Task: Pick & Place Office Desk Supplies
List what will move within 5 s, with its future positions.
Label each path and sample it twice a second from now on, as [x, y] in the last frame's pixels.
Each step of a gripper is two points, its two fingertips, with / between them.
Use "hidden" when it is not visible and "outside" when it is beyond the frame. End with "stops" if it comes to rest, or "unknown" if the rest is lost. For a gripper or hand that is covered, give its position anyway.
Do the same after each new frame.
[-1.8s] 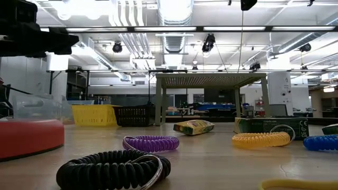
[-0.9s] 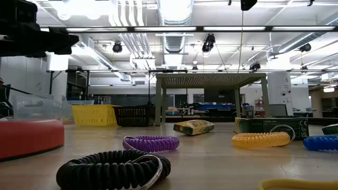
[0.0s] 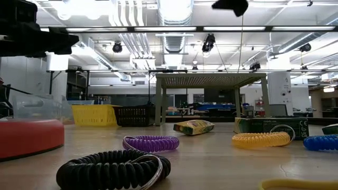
yellow rubber band: [317, 187] [317, 187] [317, 187] [317, 187] [317, 187] [317, 187] [317, 187] [317, 187] [315, 187] [330, 148] [217, 5]
robot's right gripper: outside/[212, 9] [209, 18]/[208, 30] [235, 33]/[228, 44] [286, 50]/[281, 68] [337, 82]/[302, 92] outside/[335, 115] outside outside outside outside outside

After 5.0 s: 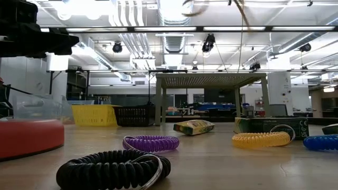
yellow rubber band: [217, 5] [170, 40] [151, 57] [131, 77] [106, 103] [95, 118] [92, 123] [92, 126] [92, 129] stops
robot's left gripper: [78, 40]/[69, 40] [78, 40]/[69, 40] [78, 40]/[69, 40] [78, 40]/[69, 40] [79, 46]/[70, 46] [79, 48]/[70, 48] [80, 48]/[70, 49] [80, 49]/[70, 49] [80, 49]/[70, 50] [80, 49]/[70, 50] [80, 49]/[72, 43]
robot's right gripper: outside [167, 34]/[167, 34] [147, 47]/[147, 47] [131, 68]/[131, 68] [99, 90]/[99, 90] [95, 111]/[95, 111] [92, 110]/[97, 110] [91, 82]/[99, 85] [144, 42]/[145, 47] [168, 31]/[168, 36] [168, 30]/[167, 35]

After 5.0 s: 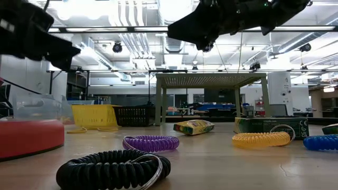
robot's left gripper: [80, 49]/[72, 43] [84, 69]/[79, 64] [85, 99]/[86, 95] [82, 100]/[84, 95] [81, 99]/[84, 93] [80, 108]/[86, 105] [87, 119]/[93, 119] [88, 119]/[94, 118] [83, 126]/[91, 125] [84, 125]/[92, 124] [77, 133]/[86, 132]

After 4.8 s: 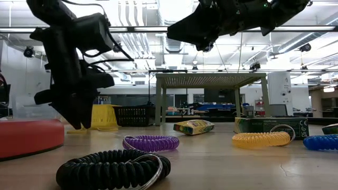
yellow rubber band: [92, 129] [94, 115] [95, 100] [96, 86] [80, 81] [67, 81] [63, 89] [60, 96] [57, 101] [55, 105] [54, 109]
robot's left gripper: [78, 131]/[87, 130] [79, 133]/[84, 132] [90, 126]/[90, 126] [102, 75]/[102, 75] [84, 49]/[84, 49] [65, 63]/[66, 63] [60, 80]/[60, 80] [62, 81]/[62, 81] [57, 93]/[57, 93] [54, 95]/[56, 95] [54, 90]/[65, 89]

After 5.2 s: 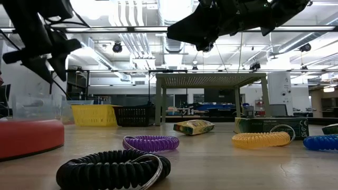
robot's left gripper: [53, 82]/[65, 81] [80, 66]/[90, 62] [123, 17]/[120, 5] [119, 3]/outside [117, 13]/[113, 2] [117, 14]/[112, 3] [116, 18]/[111, 7] [113, 26]/[108, 16] [113, 26]/[108, 17] [112, 29]/[107, 20] [112, 29]/[107, 20]
robot's right gripper: [168, 32]/[167, 36] [168, 32]/[167, 36] [168, 32]/[167, 36] [168, 32]/[167, 36] [168, 32]/[167, 36] [168, 32]/[167, 36] [168, 31]/[167, 36] [174, 16]/[173, 22] outside/[205, 5] outside [324, 17]/[320, 33]

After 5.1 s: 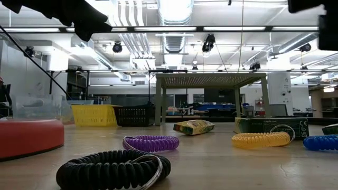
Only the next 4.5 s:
robot's left gripper: [112, 29]/[107, 20] [112, 29]/[107, 20] [109, 35]/[104, 26] [109, 35]/[104, 27] [109, 36]/[104, 28] [108, 37]/[103, 29] [107, 39]/[102, 32] stops
robot's right gripper: [335, 25]/[333, 41] outside outside outside outside outside outside outside outside outside

